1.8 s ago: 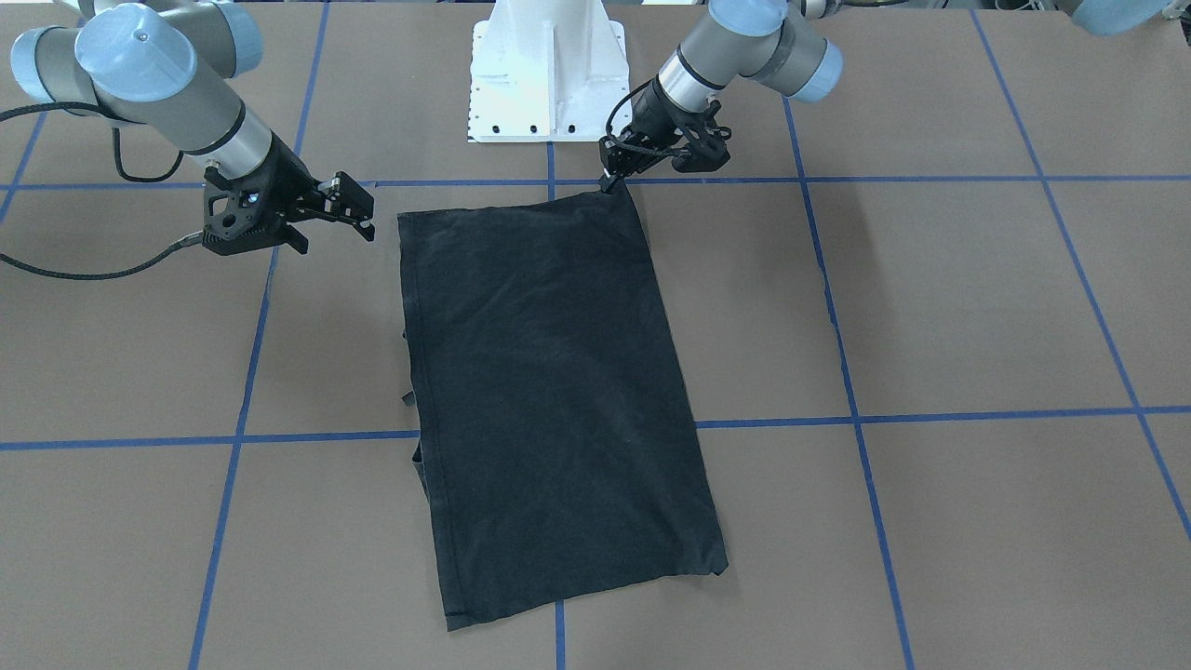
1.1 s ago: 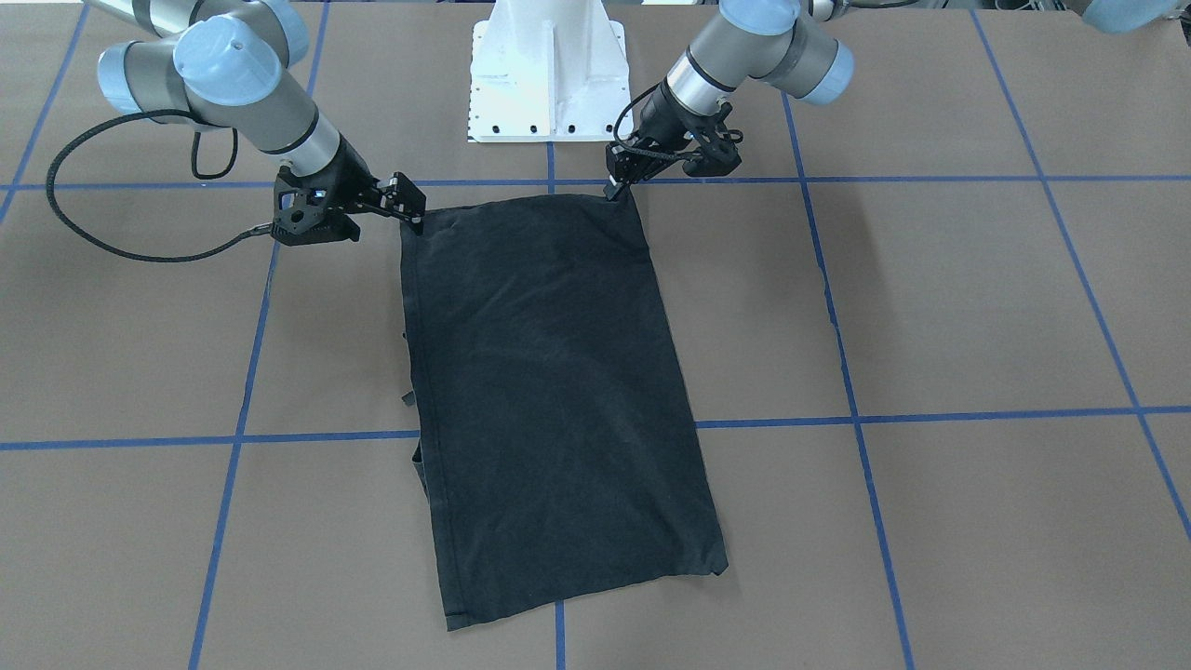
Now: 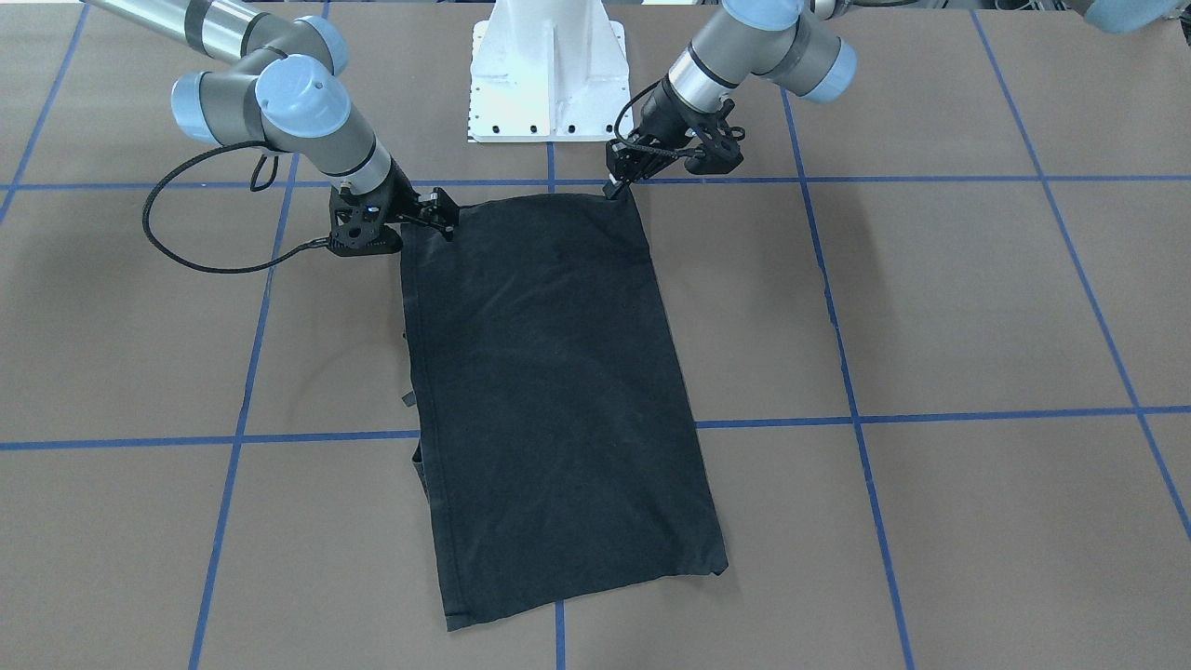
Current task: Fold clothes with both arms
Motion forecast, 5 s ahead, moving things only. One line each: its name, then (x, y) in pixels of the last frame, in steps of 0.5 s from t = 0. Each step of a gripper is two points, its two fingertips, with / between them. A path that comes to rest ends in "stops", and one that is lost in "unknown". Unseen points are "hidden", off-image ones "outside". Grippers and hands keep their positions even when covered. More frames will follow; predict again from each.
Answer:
black garment: (553, 408) (553, 408) (553, 408) (553, 408) (553, 408) (554, 408) (547, 388) (533, 349) (519, 311) (516, 314) (513, 319)
robot's left gripper: (609, 197)/(607, 197) (608, 197)/(607, 197) (608, 197)/(607, 197) (608, 197)/(607, 197) (609, 198)/(608, 198) (610, 199)/(609, 199) (619, 195)/(618, 195) (623, 178)/(621, 178) (640, 145)/(639, 145) (626, 105)/(625, 104) (613, 126)/(611, 126)
robot's right gripper: (449, 236)/(393, 241) (451, 233)/(395, 238) (453, 229)/(397, 234) (448, 231)/(408, 234) (442, 231)/(417, 233) (430, 233)/(429, 233) (431, 195)/(430, 195) (446, 131)/(445, 131) (453, 111)/(451, 111) (435, 127)/(434, 127) (405, 143)/(404, 143)

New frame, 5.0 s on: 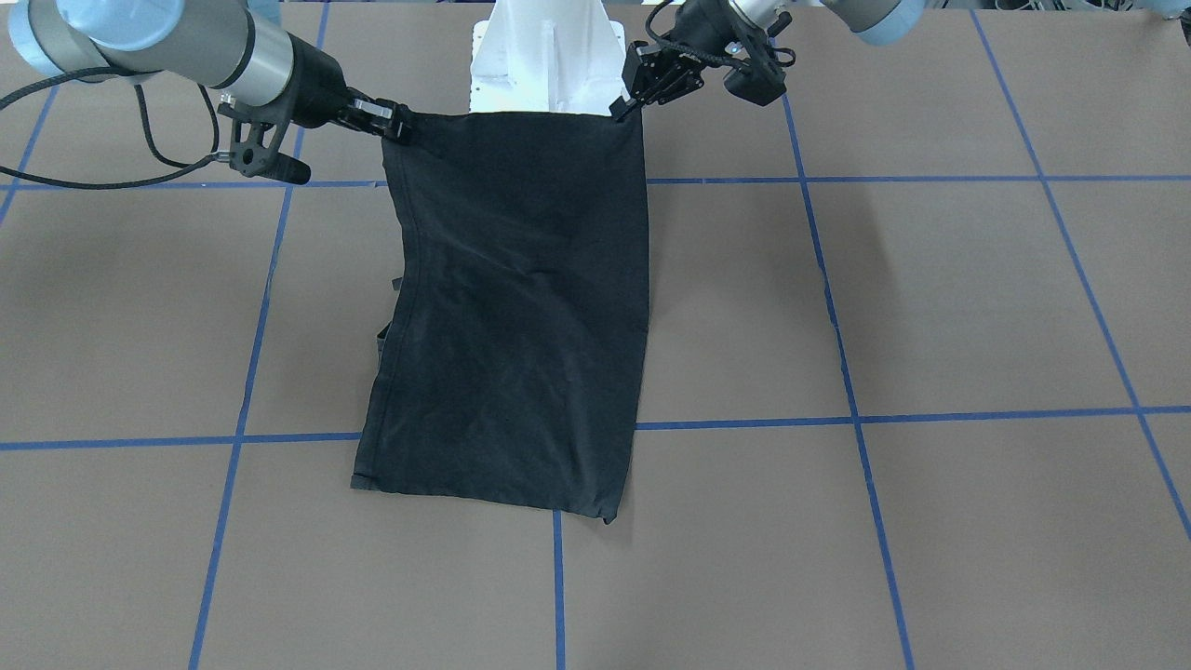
black garment: (514, 316) (508, 345) (503, 374) (498, 392) (495, 402) (498, 412) (500, 423) stops
robot's left gripper: (614, 121)/(613, 120) (612, 234)/(611, 234) (642, 338)/(640, 339) (627, 401)/(625, 401) (624, 449)/(623, 449) (635, 471)/(634, 472) (614, 495)/(613, 496) (663, 511)/(624, 535) (711, 481)/(660, 502) (772, 422)/(723, 429) (858, 377)/(810, 374)
robot's right gripper: (408, 139)/(406, 139) (389, 217)/(389, 217) (392, 317)/(392, 316) (377, 385)/(377, 384) (374, 431)/(373, 430) (365, 449)/(364, 448) (372, 449)/(371, 448) (344, 488)/(319, 461) (404, 478)/(352, 438) (524, 436)/(461, 411) (602, 380)/(530, 372)

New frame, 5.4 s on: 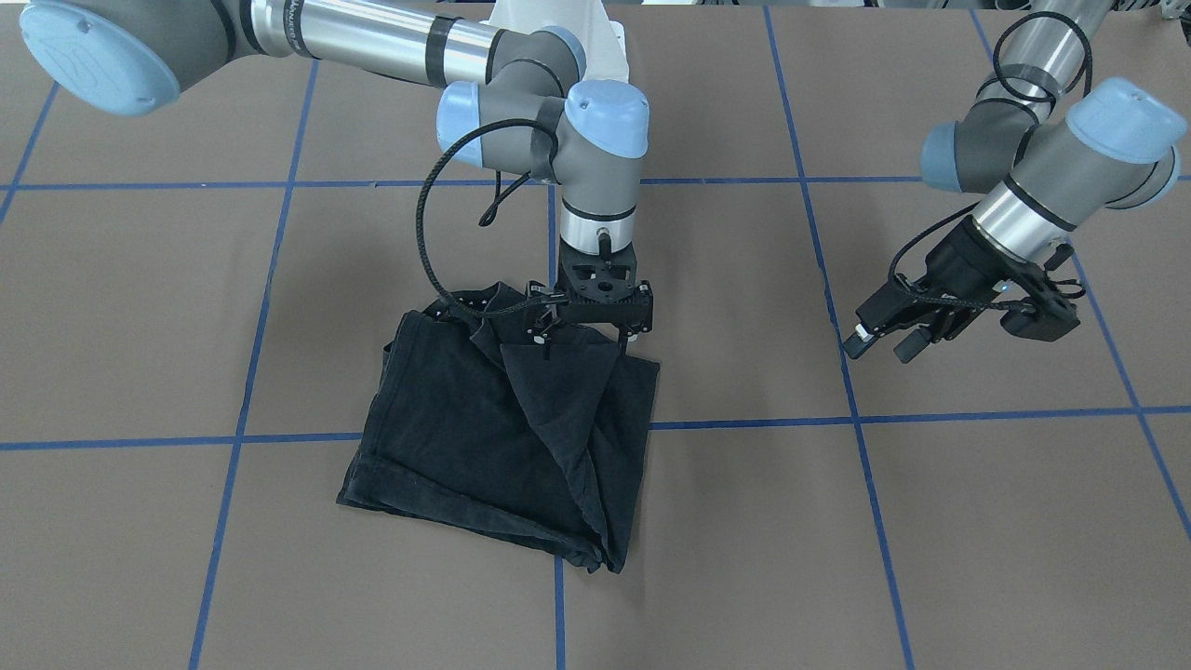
black garment: (504, 428) (504, 428) (504, 428) (504, 428) (504, 428) (504, 428) (504, 428) (504, 428) (503, 432) (495, 437) (485, 442)
robot's right gripper: (617, 353)/(550, 355) (631, 344)/(574, 352) (637, 351)/(586, 359) (629, 352)/(586, 358) (628, 343)/(589, 349) (618, 344)/(590, 348) (605, 350)/(603, 350) (599, 345)/(598, 346) (504, 389)/(503, 389) (367, 458)/(366, 458) (328, 476)/(327, 476)

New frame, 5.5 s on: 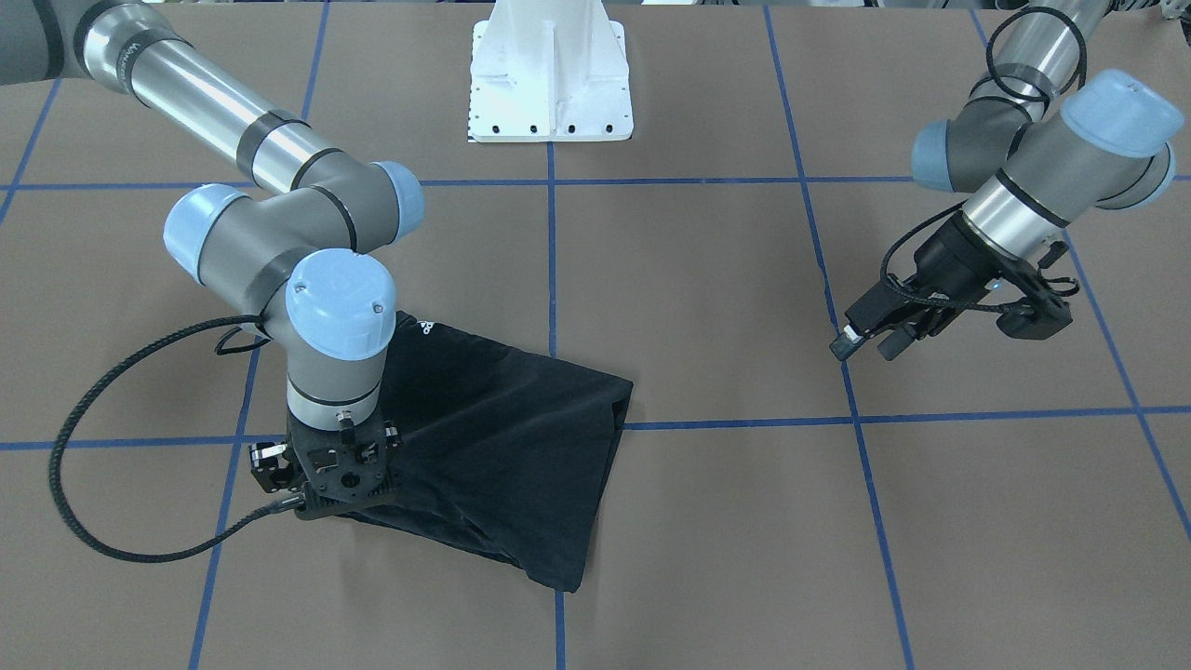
robot's left gripper: (880, 356)/(836, 355) (924, 363)/(876, 356) (1104, 395)/(1030, 377) outside outside outside outside outside outside outside outside
robot's right gripper: (348, 486)/(300, 497) (286, 495)/(188, 512) (53, 447)/outside outside outside outside outside outside outside outside outside

